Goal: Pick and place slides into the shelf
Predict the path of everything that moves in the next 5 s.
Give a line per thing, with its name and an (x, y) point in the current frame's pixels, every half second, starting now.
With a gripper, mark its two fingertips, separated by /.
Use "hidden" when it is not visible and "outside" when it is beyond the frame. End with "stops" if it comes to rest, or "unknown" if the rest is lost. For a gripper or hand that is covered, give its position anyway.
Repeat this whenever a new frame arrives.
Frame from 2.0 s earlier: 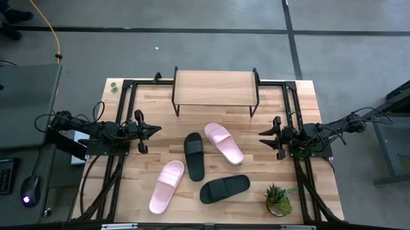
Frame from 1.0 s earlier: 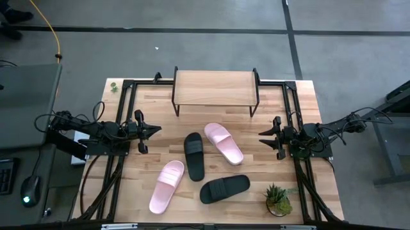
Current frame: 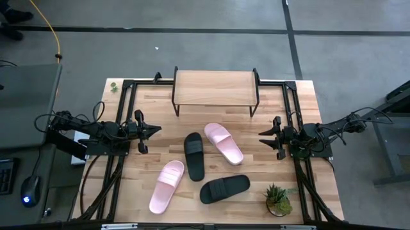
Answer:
robot's left gripper: (161, 128)/(161, 128) (161, 128)/(161, 128) (161, 128)/(161, 128) (161, 128)/(161, 128) (161, 128)/(161, 128) (161, 128)/(161, 128) (160, 127)/(160, 127) (159, 132)/(159, 132) (154, 121)/(154, 126) (146, 100)/(149, 108) (146, 100)/(147, 107)
robot's right gripper: (259, 140)/(258, 135) (259, 140)/(258, 135) (259, 140)/(258, 135) (259, 140)/(258, 135) (259, 140)/(258, 135) (259, 140)/(258, 135) (259, 139)/(259, 134) (261, 132)/(261, 127) (259, 130)/(259, 124) (241, 130)/(242, 125) (234, 134)/(235, 129)

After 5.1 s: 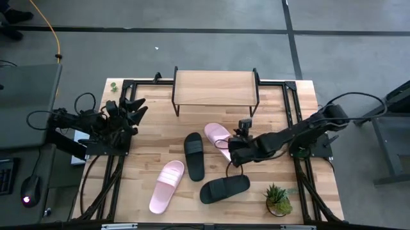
robot's left gripper: (146, 100)/(148, 107) (149, 103)/(151, 109) (152, 107)/(153, 114) stops
robot's right gripper: (233, 135)/(233, 130) (229, 143)/(229, 138) (226, 147)/(226, 142) (226, 144)/(226, 139) (223, 141)/(224, 134) (220, 140)/(222, 132) (220, 140)/(220, 133) (219, 137)/(220, 133) (220, 136)/(220, 135) (223, 132)/(223, 132) (224, 130)/(224, 130)

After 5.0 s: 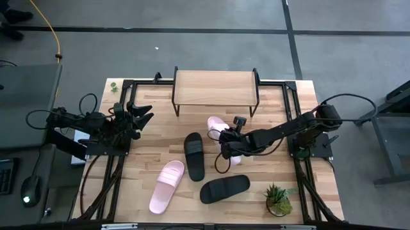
pink slide sandal: (224, 140) (228, 132) (233, 122) (234, 107) (238, 93) (244, 85) (244, 85) (245, 86) (246, 86) stops
robot's right gripper: (224, 130)/(224, 130) (228, 124)/(228, 124) (235, 111)/(235, 111) (236, 98)/(236, 98) (240, 81)/(240, 81) (246, 74)/(246, 74) (245, 74)/(245, 74) (248, 76)/(248, 76) (250, 76)/(250, 76) (249, 79)/(249, 78) (247, 83)/(249, 78)

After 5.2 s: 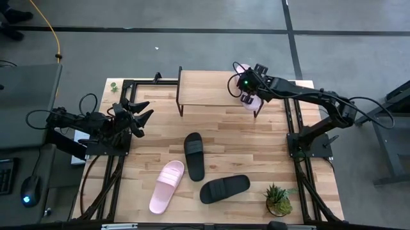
robot's left gripper: (150, 103)/(153, 110) (150, 103)/(153, 110) (150, 103)/(153, 110) (151, 105)/(154, 113) (155, 112)/(156, 121) (161, 131)/(160, 141) (171, 145)/(168, 155) (169, 161)/(166, 172) (167, 171)/(164, 182) (166, 175)/(163, 186) (166, 180)/(163, 191)
robot's right gripper: (246, 84)/(248, 79) (244, 85)/(246, 80) (243, 88)/(245, 84) (237, 102)/(239, 98) (227, 119)/(228, 114) (219, 131)/(220, 126) (223, 135)/(224, 130) (223, 133)/(225, 128) (224, 138)/(226, 133) (222, 144)/(224, 139) (222, 144)/(224, 139)

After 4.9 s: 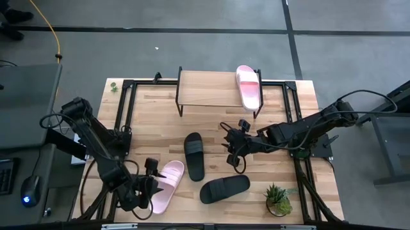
pink slide sandal: (167, 187) (167, 187) (167, 187) (167, 186) (168, 185) (166, 183) (160, 176) (162, 172) (164, 162) (171, 156) (174, 154)
robot's left gripper: (165, 179)/(163, 189) (167, 183)/(164, 193) (166, 177)/(164, 187) (170, 172)/(168, 181) (170, 172)/(169, 177) (168, 173)/(168, 174) (159, 165)/(159, 165) (162, 161)/(162, 161) (164, 150)/(164, 150) (172, 143)/(172, 143) (175, 140)/(175, 140)
robot's right gripper: (222, 144)/(224, 139) (221, 143)/(223, 137) (220, 142)/(222, 136) (220, 142)/(222, 136) (220, 142)/(222, 136) (220, 142)/(222, 136) (221, 144)/(222, 138) (221, 150)/(221, 144) (220, 156)/(220, 150) (212, 158)/(212, 153) (204, 162)/(203, 157)

